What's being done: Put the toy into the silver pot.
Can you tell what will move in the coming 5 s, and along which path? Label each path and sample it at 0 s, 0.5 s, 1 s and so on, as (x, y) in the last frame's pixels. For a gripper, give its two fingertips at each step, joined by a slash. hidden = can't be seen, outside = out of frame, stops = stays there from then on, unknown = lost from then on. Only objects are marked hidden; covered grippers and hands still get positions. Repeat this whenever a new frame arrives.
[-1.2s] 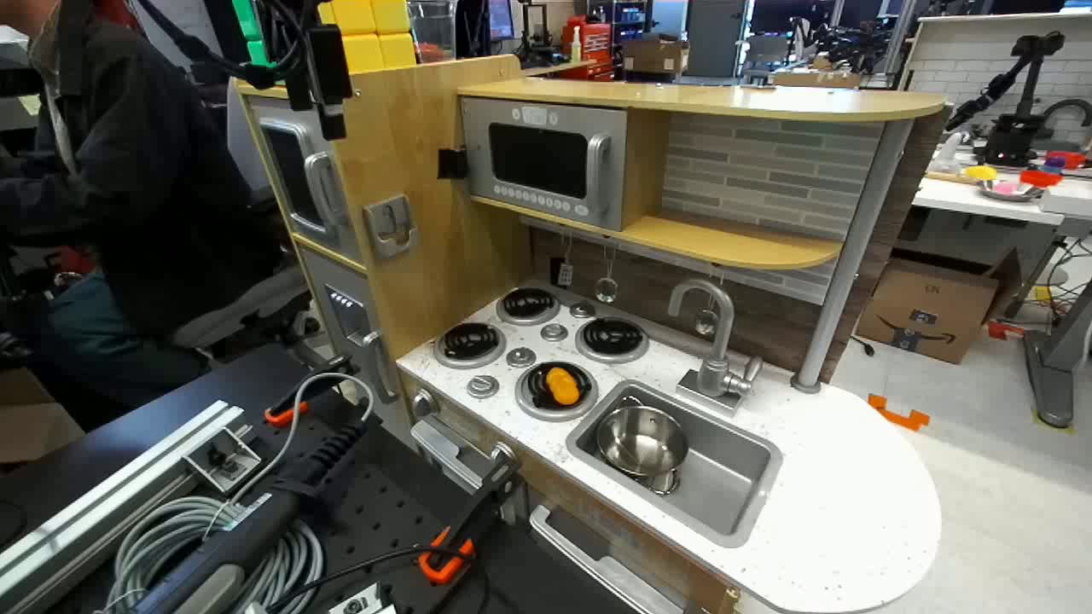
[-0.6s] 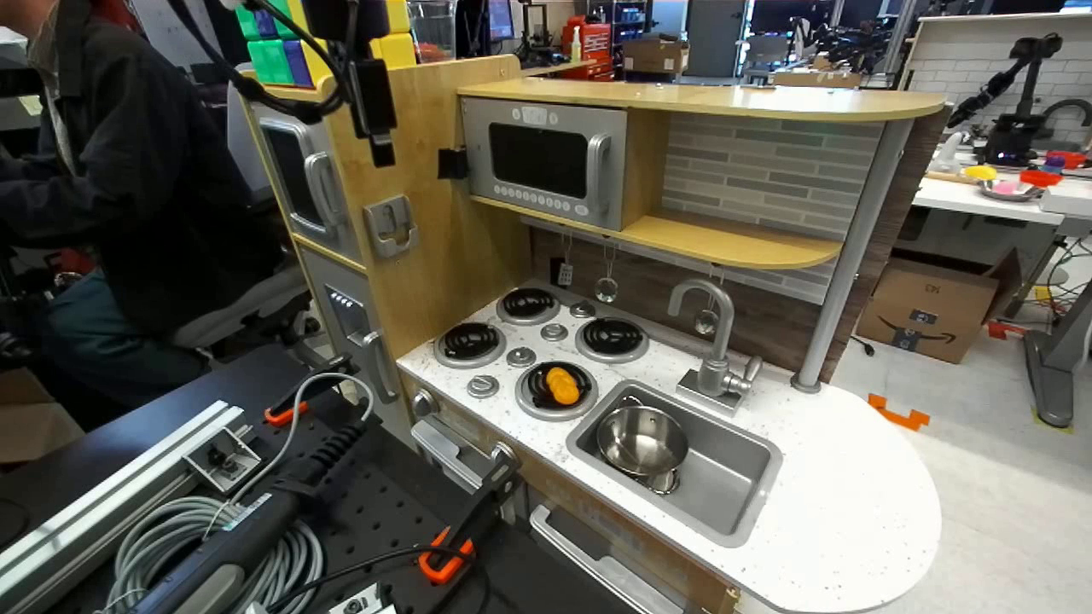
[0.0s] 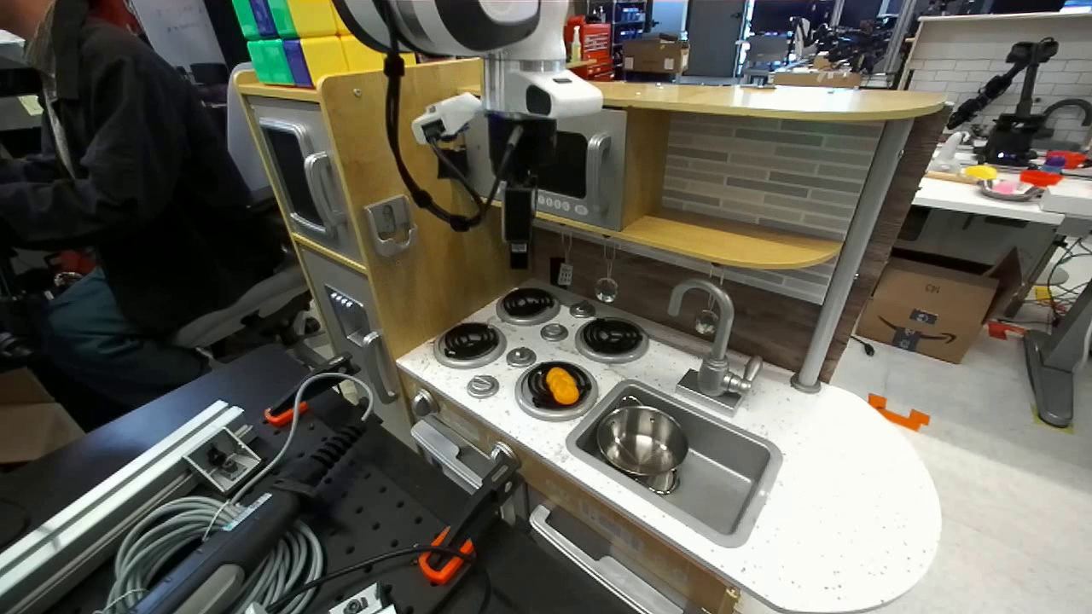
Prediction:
orange plush toy: (561, 385) (561, 385) (561, 385) (561, 385) (561, 385) (561, 385) (561, 385) (565, 384) (574, 381) (596, 379) (634, 399)
gripper: (521, 267)/(525, 239) (525, 329)/(551, 303) (529, 348)/(566, 322) (529, 347)/(565, 322) (527, 396)/(568, 373) (543, 380)/(582, 352) (546, 382)/(585, 355) (544, 395)/(583, 369) (562, 388)/(581, 375) (572, 383)/(590, 371) (627, 405)/(649, 394)

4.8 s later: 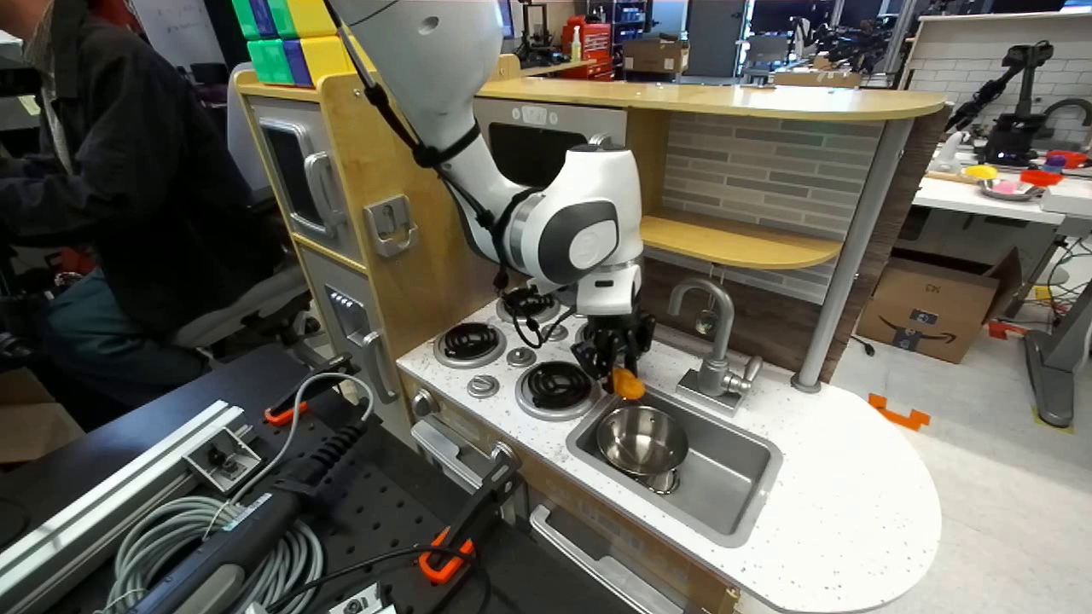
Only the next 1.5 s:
orange plush toy: (626, 382) (645, 425) (638, 445) (634, 451)
gripper: (608, 389)/(628, 377) (630, 430)/(653, 422) (625, 450)/(649, 442) (610, 451)/(656, 435)

